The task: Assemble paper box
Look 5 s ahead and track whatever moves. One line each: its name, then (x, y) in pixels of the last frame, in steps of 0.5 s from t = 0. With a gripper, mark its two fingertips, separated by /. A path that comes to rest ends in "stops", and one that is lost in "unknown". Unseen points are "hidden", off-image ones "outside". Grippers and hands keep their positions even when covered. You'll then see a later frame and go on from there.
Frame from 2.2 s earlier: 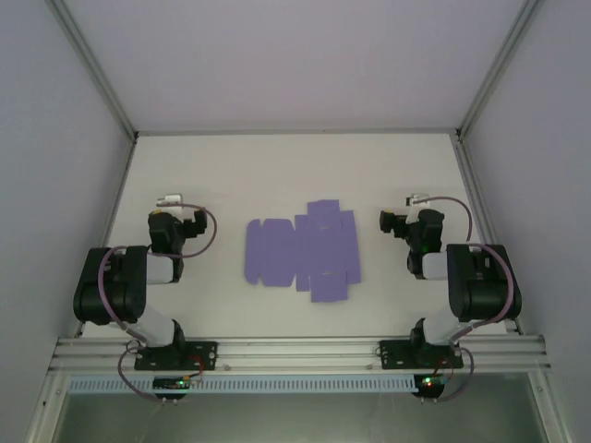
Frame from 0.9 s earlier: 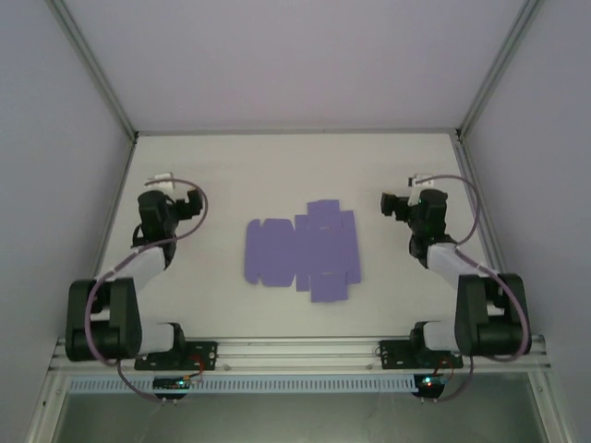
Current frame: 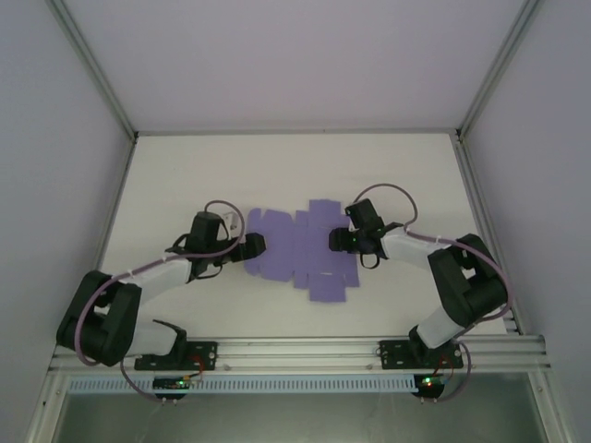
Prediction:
purple paper box: (305, 248) (307, 247) (305, 206) (305, 201) (307, 203) (301, 236) (290, 244) (284, 248) (281, 248) (285, 239) (286, 235)
robot's left gripper: (240, 245)/(264, 239) (267, 236)/(268, 236) (262, 197)/(262, 196) (255, 192)/(255, 192) (233, 204)/(249, 199) (229, 229)/(252, 219) (245, 193)/(267, 183) (275, 198)/(286, 194) (284, 201)/(290, 198) (234, 212)/(259, 203) (207, 240)/(234, 227)
robot's right gripper: (332, 241)/(349, 241) (329, 235)/(347, 235) (351, 212)/(373, 214) (354, 213)/(355, 213) (354, 212)/(354, 212) (342, 221)/(343, 221) (316, 213)/(316, 213) (312, 209)/(312, 208) (308, 208)/(308, 207) (315, 204)/(315, 203) (317, 203)/(317, 203)

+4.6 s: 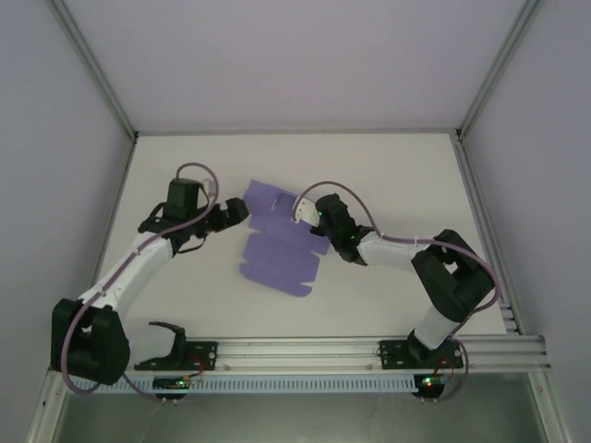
purple paper box: (286, 236) (286, 235) (285, 233) (284, 233) (286, 232) (288, 231) (290, 231) (293, 227) (297, 218) (301, 209) (301, 213)
robot's left gripper: (218, 217)/(244, 206) (210, 237)/(237, 225) (236, 224)/(252, 219) (256, 223)/(264, 221) (263, 219)/(263, 219) (263, 218)/(264, 218) (264, 221)/(265, 221) (265, 221)/(265, 221) (240, 218)/(265, 218) (206, 198)/(233, 190) (207, 196)/(233, 185)
robot's right gripper: (316, 203)/(316, 203) (317, 204)/(317, 203) (316, 204)/(316, 203) (311, 204)/(311, 204) (313, 205)/(314, 203) (322, 205)/(324, 201) (325, 208)/(333, 196) (321, 205)/(322, 204) (323, 200)/(323, 200) (317, 169)/(317, 169) (314, 183)/(314, 183)

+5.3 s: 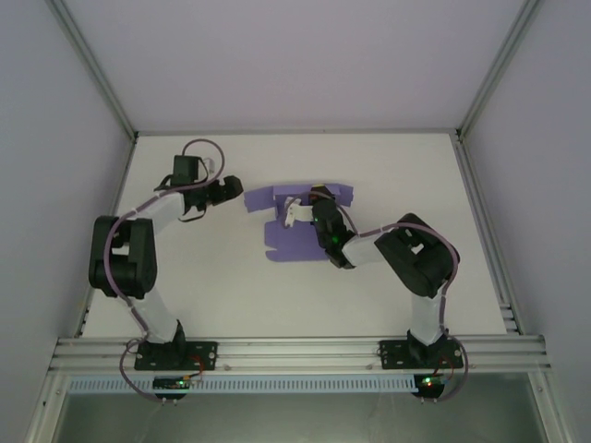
purple paper box: (301, 217) (305, 219) (306, 221) (305, 220) (304, 217) (301, 221) (299, 220) (298, 220) (295, 222) (291, 224) (289, 225)
robot's left gripper: (215, 193)/(239, 184) (256, 208)/(268, 207) (271, 206)/(282, 208) (275, 201)/(284, 203) (277, 198)/(285, 200) (267, 206)/(276, 208) (274, 200)/(281, 202) (273, 195)/(279, 196) (279, 189)/(279, 189) (274, 197)/(275, 197) (273, 207)/(274, 207)
robot's right gripper: (316, 185)/(316, 185) (316, 188)/(316, 188) (317, 191)/(317, 191) (318, 192)/(319, 192) (320, 187)/(320, 187) (313, 191)/(313, 191) (312, 192)/(312, 192) (312, 193)/(312, 193) (311, 193)/(311, 193) (322, 201)/(334, 184) (321, 211)/(321, 211)

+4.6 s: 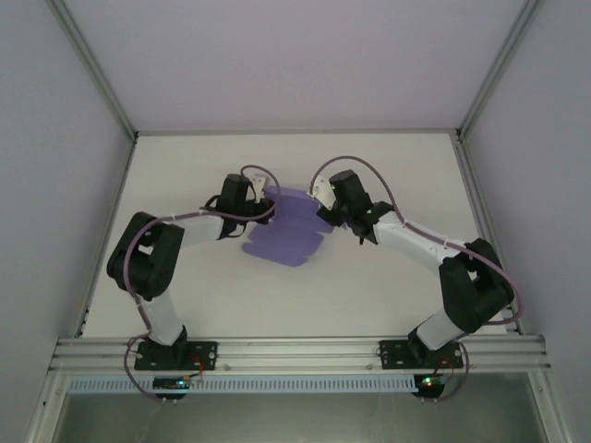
robot's left gripper: (274, 201)/(274, 201) (274, 205)/(275, 205) (272, 203)/(277, 203) (270, 200)/(272, 200) (262, 199)/(263, 199) (248, 204)/(263, 202) (251, 199)/(263, 198) (266, 196)/(266, 196) (263, 200)/(263, 200) stops
robot's right gripper: (322, 205)/(333, 190) (319, 212)/(320, 212) (315, 210)/(316, 210) (316, 209)/(316, 208) (311, 208)/(311, 208) (311, 209)/(311, 209) (312, 208)/(313, 208) (314, 213)/(324, 207) (322, 188)/(352, 174) (308, 199)/(336, 185) (300, 191)/(330, 179)

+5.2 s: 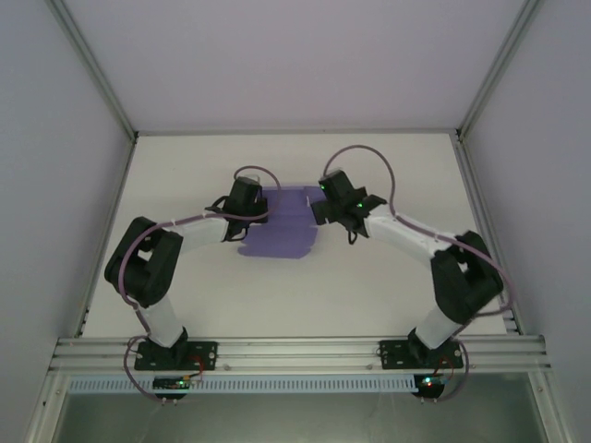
purple paper box: (284, 221) (285, 221) (283, 222) (284, 223) (285, 223) (286, 223) (284, 224) (283, 225) (287, 223) (292, 221) (296, 220)
robot's right gripper: (320, 207)/(351, 197) (335, 228)/(366, 221) (310, 207)/(339, 200) (299, 204)/(328, 195) (318, 205)/(349, 198) (350, 204)/(381, 202) (338, 210)/(361, 208) (315, 220)/(328, 216) (299, 215)/(311, 210) (306, 204)/(308, 203) (318, 202)/(319, 202)

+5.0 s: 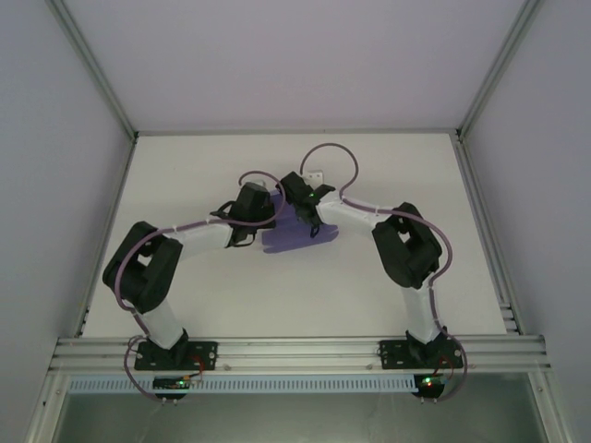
purple paper box: (296, 220) (294, 219) (288, 220) (284, 224) (274, 253) (276, 259) (280, 256) (285, 252) (287, 250) (285, 248) (281, 233)
robot's left gripper: (266, 207)/(266, 207) (269, 207)/(269, 207) (262, 206)/(262, 206) (263, 205)/(263, 205) (270, 215)/(270, 215) (277, 227)/(277, 228) (285, 217)/(287, 229) (292, 182)/(303, 214) (203, 142)/(240, 147) (180, 202)/(214, 195) (180, 206)/(213, 198)
robot's right gripper: (318, 202)/(319, 202) (318, 202)/(323, 202) (303, 203)/(328, 198) (306, 197)/(335, 189) (357, 203)/(390, 200) (366, 218)/(398, 218) (373, 219)/(406, 221) (370, 221)/(401, 221) (320, 226)/(342, 206) (281, 230)/(284, 212) (289, 226)/(290, 223)

